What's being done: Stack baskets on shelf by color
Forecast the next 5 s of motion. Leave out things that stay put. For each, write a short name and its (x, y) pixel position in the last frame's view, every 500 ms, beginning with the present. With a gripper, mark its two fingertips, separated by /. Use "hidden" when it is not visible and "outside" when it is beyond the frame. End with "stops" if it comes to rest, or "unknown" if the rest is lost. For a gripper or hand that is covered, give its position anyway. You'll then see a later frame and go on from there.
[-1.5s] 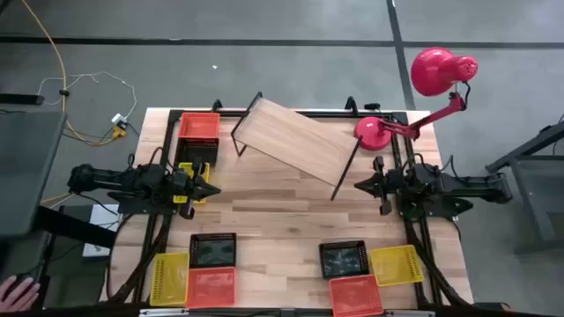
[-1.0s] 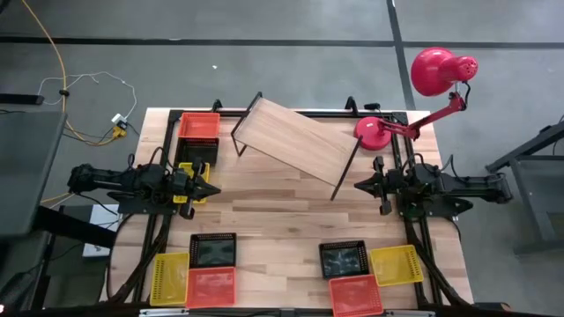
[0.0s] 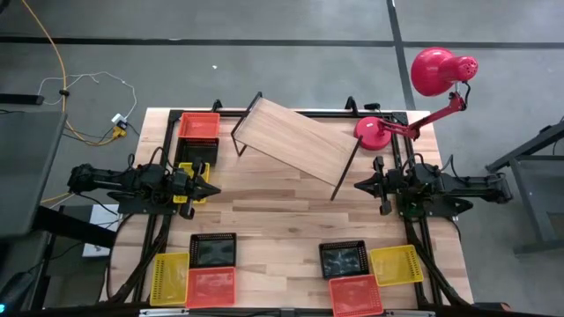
yellow plastic basket: (191, 182) (191, 182) (191, 182) (191, 182) (191, 182) (191, 182) (191, 182) (191, 187) (203, 177) (241, 137) (260, 116)
robot's left gripper: (221, 192)/(221, 192) (220, 192)/(220, 192) (195, 145)/(195, 145) (229, 177)/(229, 178) (204, 197)/(204, 207) (199, 194)/(201, 206) (197, 196)/(199, 208) (194, 206)/(194, 207) (194, 207)/(194, 207) (236, 163)/(236, 163) (254, 139)/(254, 139)

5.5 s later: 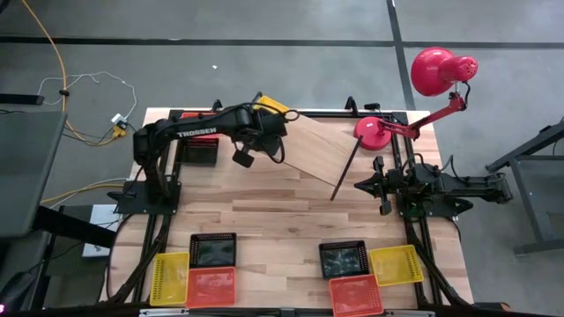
yellow plastic basket: (170, 278) (170, 278) (170, 278) (170, 278) (170, 278) (170, 278) (170, 278) (170, 278) (172, 276) (223, 225) (257, 172)
robot's left gripper: (258, 141)/(258, 141) (259, 137)/(257, 141) (265, 131)/(260, 143) (255, 159)/(254, 174) (207, 227)/(203, 243) (182, 253)/(176, 267) (181, 247)/(177, 261) (181, 253)/(180, 257) (181, 254)/(180, 254) (192, 244)/(192, 244) (235, 136)/(235, 136)

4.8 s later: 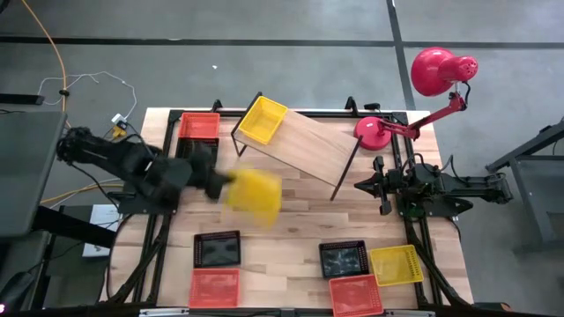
yellow plastic basket: (254, 195) (263, 138) (267, 113) (267, 115) (268, 117) (267, 121) stops
robot's left gripper: (236, 175)/(236, 175) (247, 133)/(247, 133) (250, 127)/(250, 127) (249, 130)/(249, 130) (250, 131)/(250, 131) (249, 133)/(251, 129) (246, 123)/(249, 117) (283, 146)/(283, 146) (292, 138)/(292, 138) (288, 132)/(288, 132) (284, 129)/(284, 129)

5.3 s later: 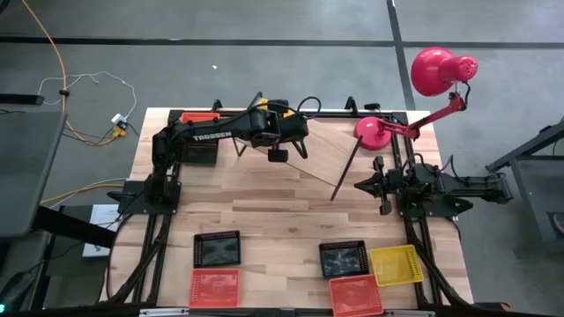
robot's left gripper: (283, 128)/(283, 128) (279, 124)/(279, 124) (278, 131)/(278, 131) (272, 130)/(272, 130) (276, 131)/(276, 131) (276, 168)/(276, 168) (265, 177)/(265, 177) (251, 179)/(251, 179) stops
robot's right gripper: (354, 186)/(354, 186) (354, 186)/(354, 186) (354, 186)/(354, 186) (354, 186)/(354, 186) (354, 186)/(354, 186) (354, 186)/(354, 186) (354, 185)/(354, 185) (372, 162)/(372, 162) (368, 198)/(368, 197) (379, 242)/(379, 242) (378, 269)/(382, 268)

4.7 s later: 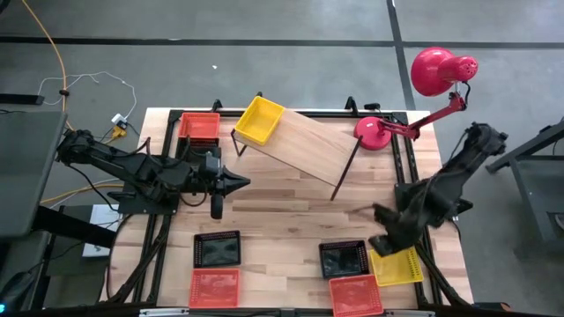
yellow plastic basket: (396, 265) (396, 265) (396, 265) (396, 265) (393, 260) (359, 218) (318, 166) (276, 115) (267, 109) (266, 111) (264, 114)
robot's left gripper: (251, 182)/(251, 182) (250, 182)/(250, 182) (250, 182)/(250, 182) (250, 182)/(250, 182) (251, 179)/(251, 179) (252, 176)/(252, 176) (244, 173)/(244, 173) (209, 163)/(209, 163) stops
robot's right gripper: (382, 257)/(382, 257) (375, 265)/(385, 263) (372, 264)/(382, 262) (373, 264)/(377, 262) (378, 262)/(378, 262) (356, 247)/(356, 247) (288, 178)/(288, 178) (260, 122)/(260, 122) (256, 126)/(256, 126) (255, 125)/(255, 125) (249, 125)/(257, 117)

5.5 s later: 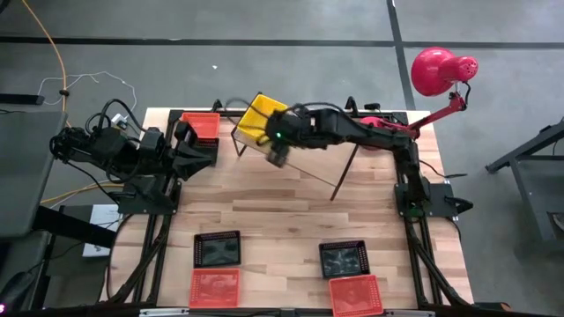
robot's left gripper: (214, 160)/(214, 160) (218, 163)/(218, 163) (227, 166)/(227, 166) (243, 183)/(243, 183) (244, 178)/(244, 181) (239, 167)/(240, 182) (214, 224)/(219, 234) (187, 243)/(200, 248) (191, 240)/(204, 243) (192, 239)/(199, 241) (197, 238)/(198, 238)
robot's right gripper: (276, 144)/(282, 133) (318, 172)/(322, 160) (325, 202)/(329, 194) (318, 200)/(320, 190) stops

